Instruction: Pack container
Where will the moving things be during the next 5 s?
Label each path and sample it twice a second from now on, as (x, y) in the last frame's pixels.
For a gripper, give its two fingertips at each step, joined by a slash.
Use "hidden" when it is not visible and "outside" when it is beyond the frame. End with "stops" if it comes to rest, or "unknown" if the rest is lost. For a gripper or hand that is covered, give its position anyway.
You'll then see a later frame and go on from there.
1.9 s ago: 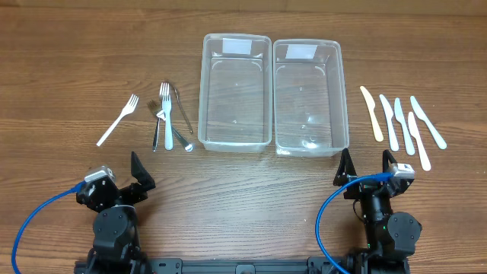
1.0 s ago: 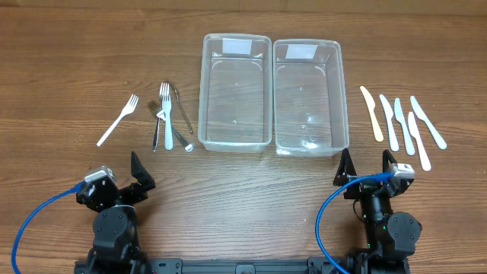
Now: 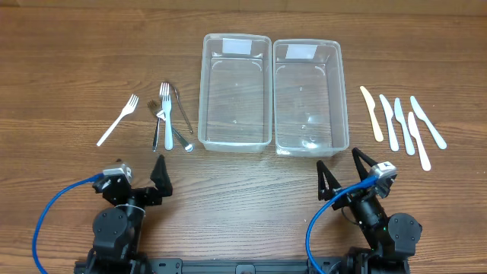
robot's left gripper: (123, 161)/(160, 157) (122, 162)/(161, 160) (121, 148)/(163, 145) (125, 150)/(166, 147) stops
robot's right gripper: (320, 163)/(353, 150) (335, 138)/(370, 133) (358, 67)/(397, 75) (399, 82)/(433, 99) (384, 85)/(417, 95) (374, 101)/(407, 106) (359, 110)/(383, 112) (363, 112)/(382, 114) (364, 118)/(377, 120) (373, 125)/(374, 125) (374, 128)/(376, 128)

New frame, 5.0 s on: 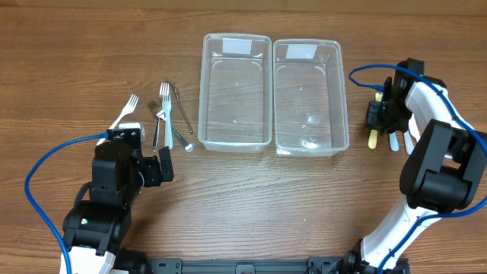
yellow plastic knife: (376, 119) (384, 62) (327, 74) (301, 98) (294, 97) stops
light blue plastic knife: (390, 123) (390, 123) (390, 123) hidden (390, 123) (390, 123) (390, 123) (389, 123) (387, 126) (364, 68) (324, 101)
robot's right gripper: (374, 128)/(376, 128) (379, 74)/(381, 74) (318, 94)/(320, 94) (313, 87)/(341, 87) (395, 73)/(428, 83) (385, 116)/(403, 120) (379, 126)/(396, 129) (385, 128)/(389, 129) (382, 130)/(384, 131) (360, 74)/(362, 74) (311, 99)/(313, 99)

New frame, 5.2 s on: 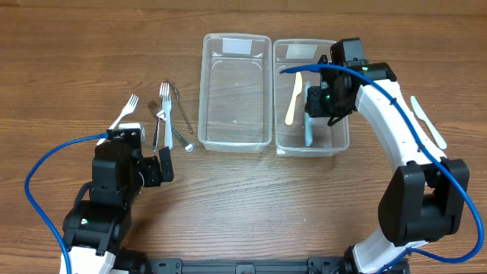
light blue plastic knife: (308, 114) (302, 119) (300, 120) stops
grey-blue plastic knife: hidden (403, 126) (403, 126) (403, 126) (403, 126) (401, 126) (394, 116) (384, 98) (374, 80) (325, 76) (305, 104)
robot's right gripper: (306, 110)/(320, 109) (350, 65)/(389, 67) (406, 101)/(438, 111) (392, 121)/(417, 127) (389, 124)/(414, 131) (386, 130)/(406, 136) (394, 134)/(400, 135) (392, 138)/(396, 140) (380, 95)/(383, 96) (317, 75)/(321, 75) (308, 77)/(338, 79)

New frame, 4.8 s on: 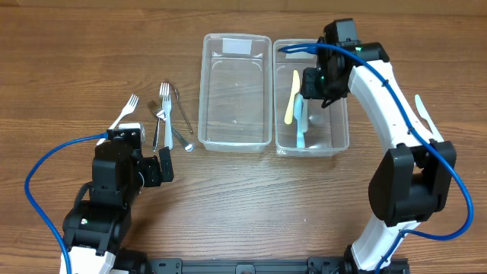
white plastic knife: hidden (419, 141) (419, 141) (419, 141) (419, 141) (417, 141) (414, 143) (409, 126) (374, 59) (286, 105) (281, 106)
robot's right gripper: (301, 92)/(318, 92) (404, 52)/(439, 65) (437, 102)/(463, 112) (421, 118)/(440, 122) (412, 132)/(427, 135) (411, 139)/(418, 142) (415, 143)/(417, 144) (408, 123)/(409, 124) (362, 59)/(363, 59) (304, 99)/(320, 100) (406, 51)/(427, 58)

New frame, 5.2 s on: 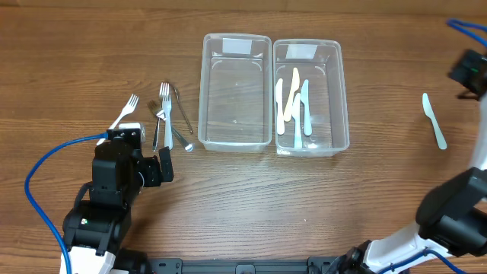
pale mint plastic knife: (434, 121) (434, 121) (434, 121) (434, 121) (433, 121) (431, 124) (430, 128) (426, 129) (423, 127) (416, 114) (401, 73)
robot's right gripper: (463, 67)/(484, 80) (443, 105)/(467, 111) (433, 111)/(455, 116) (427, 117)/(445, 122) (421, 120)/(439, 125) (426, 125)/(433, 128) (428, 132)/(429, 133) (421, 131)/(421, 131) (419, 129)/(419, 129) (420, 115)/(420, 115) (399, 67)/(399, 67)

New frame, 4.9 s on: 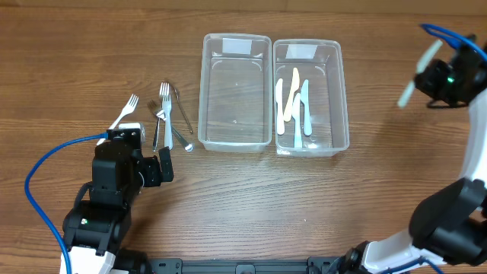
pale mint plastic knife: (419, 73) (328, 71) (292, 99) (285, 104) stops
robot's left gripper: (127, 153)/(167, 150) (127, 152)/(167, 150) (127, 152)/(167, 150) (129, 152)/(170, 150) (136, 148)/(177, 149) (96, 128)/(145, 127) (104, 120)/(137, 122) (96, 111)/(131, 117) (96, 100)/(127, 105) (111, 116)/(132, 120) (107, 120)/(129, 127)
robot's right gripper: (414, 76)/(414, 76) (327, 76)/(327, 76) (306, 84)/(338, 88) (377, 38)/(417, 44) (402, 50)/(446, 60) stops

